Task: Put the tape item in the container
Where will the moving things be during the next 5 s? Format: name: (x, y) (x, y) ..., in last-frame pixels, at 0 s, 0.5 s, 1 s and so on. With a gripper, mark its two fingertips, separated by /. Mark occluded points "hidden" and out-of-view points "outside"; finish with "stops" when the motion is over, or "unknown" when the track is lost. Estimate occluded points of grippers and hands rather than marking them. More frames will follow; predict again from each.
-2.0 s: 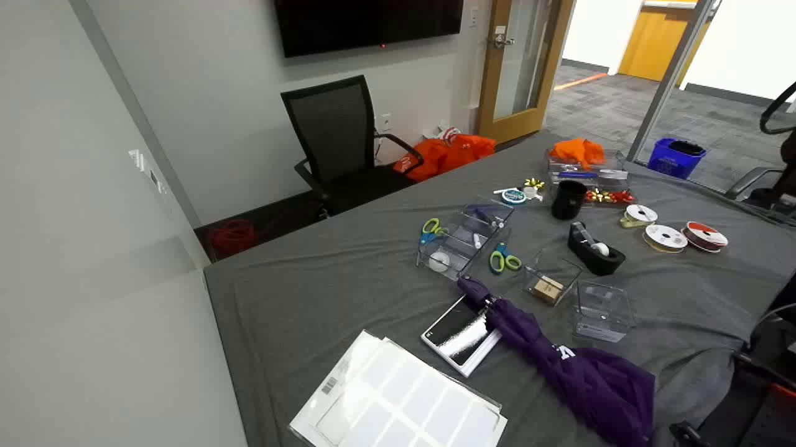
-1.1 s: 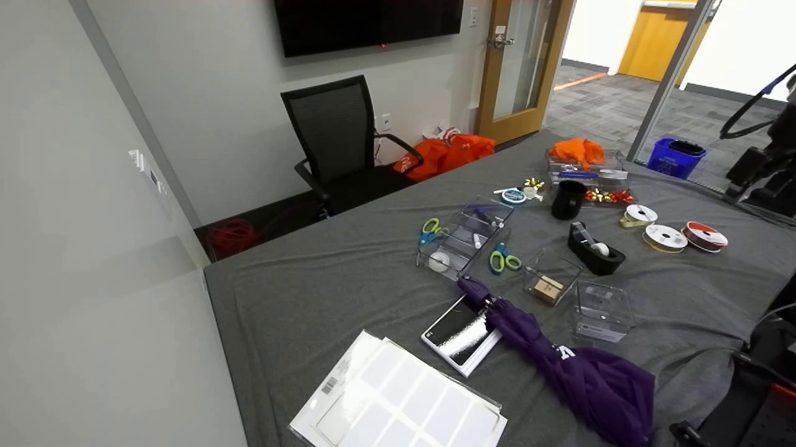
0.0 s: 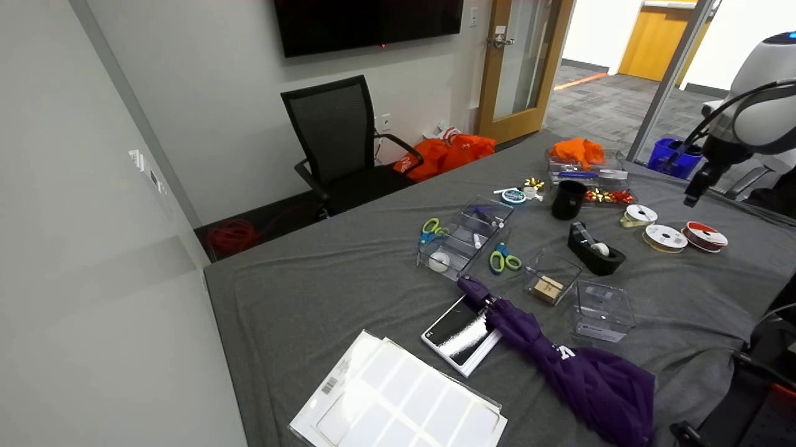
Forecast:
gripper: (708, 183)/(690, 203) (702, 198)/(680, 215) (706, 227)/(679, 242) (709, 226)/(681, 242) (712, 222)/(684, 239) (703, 226)/(687, 235) (696, 234)/(694, 234) (695, 233)/(695, 233) (702, 225)/(702, 225) (707, 220)/(700, 226) (712, 223)/(693, 241)

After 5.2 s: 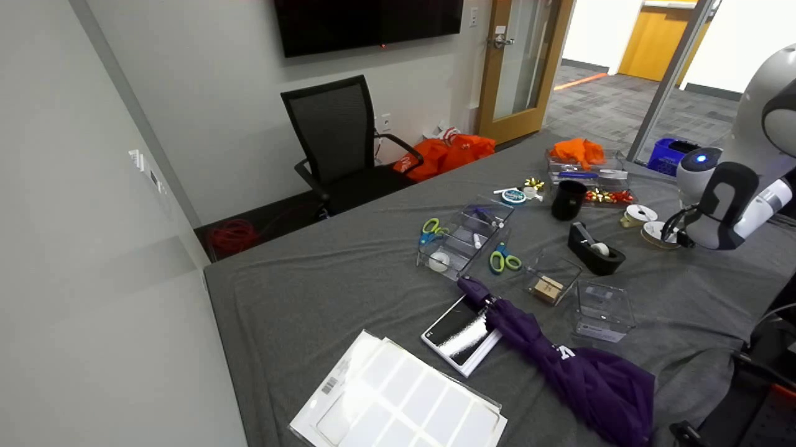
red and white ribbon spool: hidden hidden hidden hidden hidden hidden (711, 234) (712, 243) (693, 260) (678, 271) (678, 271)
gripper: (715, 222)/(692, 244) (717, 220)/(694, 242) (716, 222)/(700, 237) (707, 227)/(703, 230) (705, 226)/(704, 227) (703, 224)/(702, 225) (710, 225)/(709, 226) (720, 231)/(720, 232) (707, 237)/(706, 237) (684, 238)/(683, 238) (698, 243)/(691, 246)

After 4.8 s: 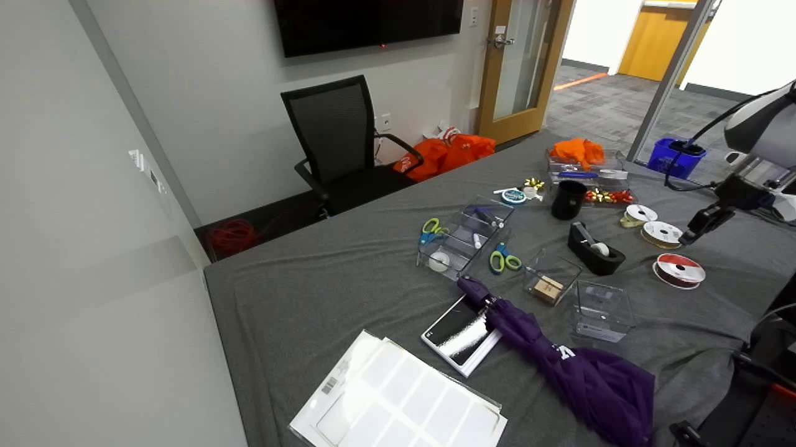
gripper: (689, 242)/(685, 243) (708, 242)/(697, 248) (702, 254)/(690, 262) (687, 265)/(680, 268) (686, 262)/(681, 265) (691, 252)/(679, 262) (690, 252)/(678, 261) (683, 252)/(677, 257) (681, 251)/(681, 252) (684, 257)/(684, 257) (686, 250)/(686, 250)

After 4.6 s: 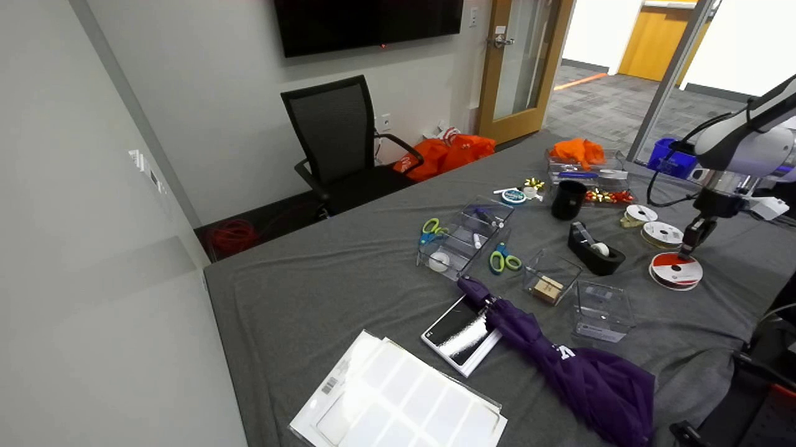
red and white ribbon spool: (675, 271) (671, 263) (666, 254) (666, 253) (661, 254) (643, 271) (623, 289) (610, 297) stops
gripper: (685, 257)/(684, 257) (687, 248)/(687, 248) (676, 237)/(675, 237) (677, 237)/(677, 237) (669, 234)/(669, 234) (646, 247)/(646, 247) (627, 267)/(627, 267) (616, 277)/(615, 278) (625, 271)/(611, 281) (633, 252)/(612, 268) (668, 229)/(651, 246)

